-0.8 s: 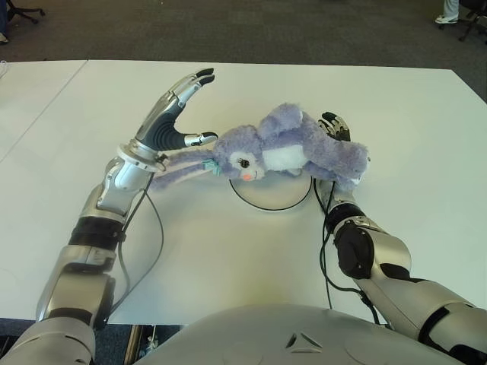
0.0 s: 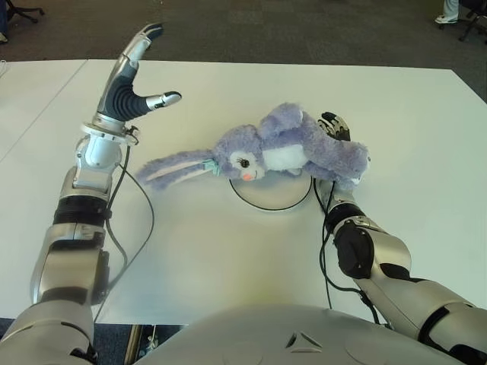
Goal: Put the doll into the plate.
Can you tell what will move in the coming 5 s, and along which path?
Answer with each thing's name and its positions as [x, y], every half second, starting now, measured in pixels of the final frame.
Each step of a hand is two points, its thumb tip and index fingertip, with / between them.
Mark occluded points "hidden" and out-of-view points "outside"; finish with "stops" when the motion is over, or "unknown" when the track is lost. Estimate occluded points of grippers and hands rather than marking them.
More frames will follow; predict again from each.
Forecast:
purple plush rabbit doll: [277, 150] [277, 150] [277, 150] [277, 150] [277, 150] [277, 150] [280, 149] [286, 148] [291, 144] [294, 142] [296, 140]
left robot hand: [180, 97]/[161, 26] [163, 84]/[139, 19] [147, 75]/[117, 25] [142, 79]/[114, 51] [172, 105]/[152, 93] [175, 111]/[158, 104] [174, 110]/[160, 106] [186, 114]/[172, 108] [193, 116]/[181, 108] [198, 117]/[187, 108] [203, 118]/[190, 107]

